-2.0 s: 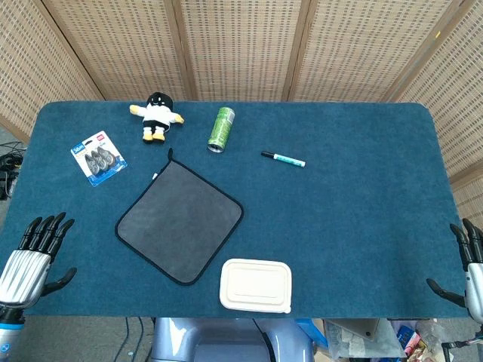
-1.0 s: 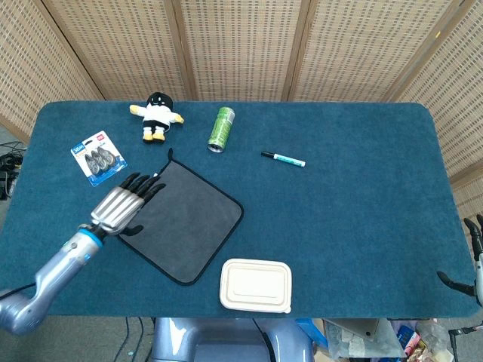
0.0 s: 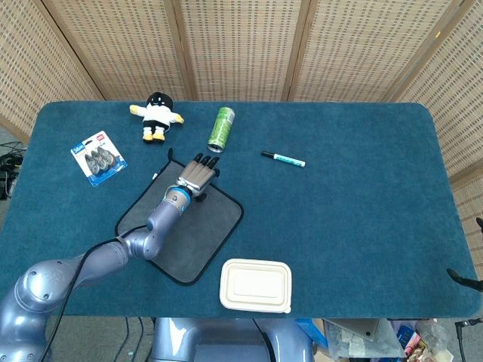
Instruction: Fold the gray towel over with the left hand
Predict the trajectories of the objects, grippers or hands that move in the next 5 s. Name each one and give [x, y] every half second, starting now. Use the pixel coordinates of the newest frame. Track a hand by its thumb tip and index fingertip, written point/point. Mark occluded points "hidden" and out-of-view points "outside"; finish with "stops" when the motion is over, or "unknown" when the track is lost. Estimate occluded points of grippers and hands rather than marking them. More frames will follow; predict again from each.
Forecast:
gray and green towel: [180, 222] [180, 222] [180, 222] [180, 222] [180, 222] [179, 222] [178, 222] [174, 228] [169, 232] [167, 237] [166, 239]
left robot hand: [206, 195]/[219, 173] [207, 191]/[216, 176] [206, 191]/[215, 177] [205, 189]/[212, 179] [204, 188]/[209, 182] [202, 188]/[207, 183] [199, 190]/[204, 186] [186, 209]/[190, 204] [165, 228]/[171, 225] [158, 245]/[164, 241] [151, 253]/[156, 249]

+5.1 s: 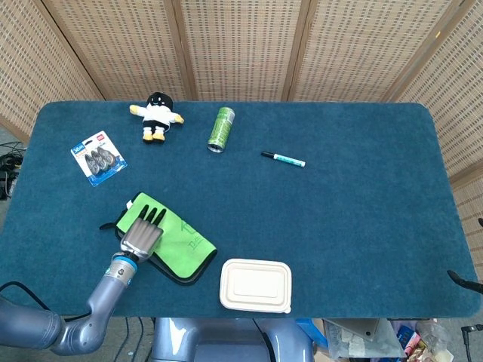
left robot hand: [149, 254]/[155, 250] [150, 258]/[155, 254] [147, 259]/[154, 253] [148, 259]/[160, 240] [143, 255]/[166, 216] [141, 235]/[157, 193] [156, 249]/[174, 209] [156, 256]/[175, 217] [153, 255]/[169, 214] [148, 249]/[162, 207] [142, 250]/[155, 207]

